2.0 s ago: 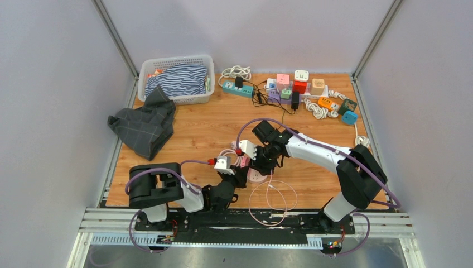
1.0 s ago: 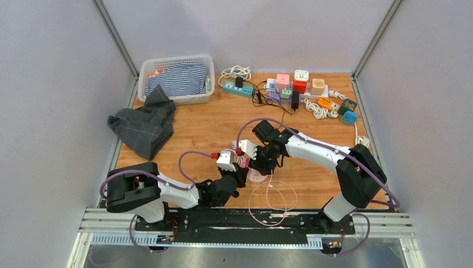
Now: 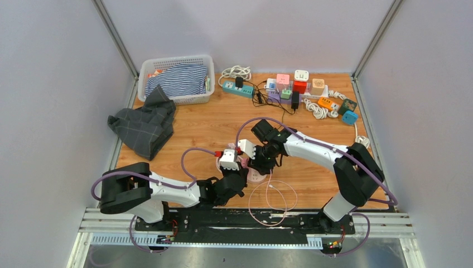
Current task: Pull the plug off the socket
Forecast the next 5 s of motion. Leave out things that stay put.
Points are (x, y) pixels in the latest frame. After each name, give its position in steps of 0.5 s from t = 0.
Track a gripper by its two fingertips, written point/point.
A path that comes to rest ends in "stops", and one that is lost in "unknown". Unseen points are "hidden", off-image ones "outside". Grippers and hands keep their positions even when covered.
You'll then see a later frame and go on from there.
pink square plug adapter: (242, 163) (242, 164) (242, 164) (246, 167) (249, 170) (253, 174) (245, 178) (239, 178) (234, 178) (232, 175) (228, 168)
robot's left gripper: (247, 169)/(249, 170) (247, 171)/(249, 172) (245, 173)/(247, 173) (249, 172)/(251, 172) (250, 178)/(252, 178) (251, 179)/(253, 180) (242, 184)/(244, 185) (235, 183)/(237, 184) (232, 183)/(234, 184) stops
robot's right gripper: (261, 173)/(262, 164) (261, 173)/(262, 164) (261, 174)/(262, 166) (263, 173)/(264, 164) (260, 171)/(261, 162) (259, 170)/(260, 162) (260, 172)/(262, 157) (259, 175)/(259, 158) (259, 182)/(257, 163) (252, 181)/(253, 163) (245, 171)/(252, 154)

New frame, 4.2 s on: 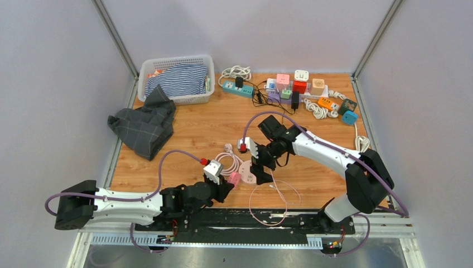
pink square plug adapter: (234, 178) (230, 172) (226, 165) hidden hidden hidden hidden hidden (184, 125) stops
robot's left gripper: (232, 182)/(234, 184) (231, 182)/(233, 183) (228, 174)/(230, 175) (210, 152)/(212, 152) (202, 131)/(204, 131) (191, 126)/(195, 124) (176, 126)/(192, 115) (184, 122)/(201, 114) (207, 121)/(224, 123) (215, 135)/(229, 144) (231, 159)/(246, 170)
robot's right gripper: (257, 183)/(256, 164) (248, 178)/(252, 161) (248, 165)/(255, 148) (262, 155)/(269, 138) (269, 156)/(274, 139) (271, 156)/(277, 140) (279, 155)/(286, 140) (280, 161)/(285, 145) (280, 161)/(283, 143) stops

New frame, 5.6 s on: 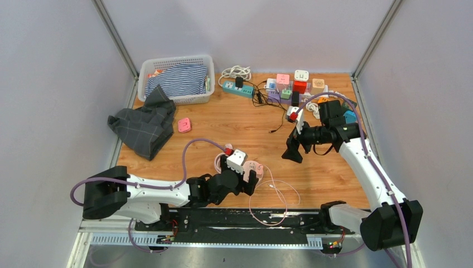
round pink power socket: (251, 172) (251, 172) hidden hidden hidden hidden (258, 173) (265, 175) (270, 177) stops
peach charger plug: (258, 170) (258, 170) hidden hidden hidden hidden hidden hidden hidden hidden (272, 181)
thin pink charging cable: (273, 198) (273, 198) (273, 198) (273, 198) (274, 199) (274, 201) (276, 203) (278, 206) stops
robot's left gripper: (239, 168)/(258, 178) (245, 166)/(265, 174) (248, 166)/(269, 172) (255, 169)/(267, 173) (259, 170)/(264, 172) (262, 172)/(267, 176) (264, 176)/(268, 180) (272, 181)/(275, 186) stops
robot's right gripper: (282, 156)/(289, 138) (282, 156)/(289, 138) (282, 157)/(289, 139) (282, 157)/(289, 139) (282, 157)/(289, 139) (279, 159)/(286, 143) (276, 160)/(283, 147) (276, 161)/(277, 159) (271, 167)/(271, 166) (271, 173)/(271, 173) (272, 173)/(272, 173)

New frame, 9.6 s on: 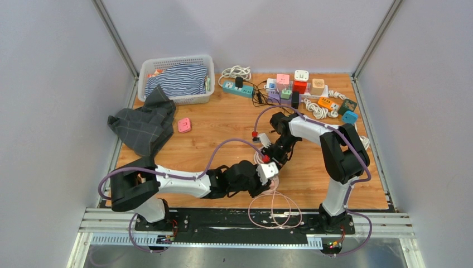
peach charger plug: (272, 182) hidden (279, 173) (274, 176) (258, 150) (241, 113) (198, 45) (166, 29) hidden hidden (178, 119)
thin pink charging cable: (275, 208) (276, 210) (275, 205) (275, 204) (270, 191) (252, 173) (227, 128) (218, 119) (215, 120) (228, 143) (224, 145)
robot's left gripper: (268, 181)/(270, 187) (269, 183)/(271, 189) (276, 171)/(278, 176) (270, 174)/(272, 180) (256, 153)/(258, 156) (235, 112)/(239, 117) (193, 54)/(201, 56) outside (152, 35)/(161, 34) (182, 98)/(187, 98) (175, 114)/(182, 112)
robot's right gripper: (272, 176)/(272, 176) (273, 178)/(273, 178) (273, 178)/(273, 178) (273, 175)/(275, 170) (281, 158)/(284, 149) (289, 154)/(294, 144) (295, 155)/(301, 145) (295, 154)/(302, 144) (292, 157)/(299, 144) stops

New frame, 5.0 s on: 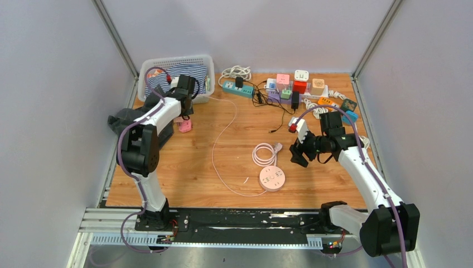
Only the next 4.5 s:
thin pink charging cable: (224, 145) (223, 146) (223, 146) (223, 146) (223, 146) (223, 146) (223, 146) (223, 145) (206, 137) (195, 118)
robot's left gripper: (171, 115)/(183, 112) (170, 110)/(187, 105) (201, 134)/(216, 133) (211, 156)/(225, 157) (207, 170)/(222, 167) (214, 171)/(223, 169) (214, 173)/(218, 173) (212, 168)/(212, 167) (192, 144)/(192, 144) (176, 101)/(176, 101)

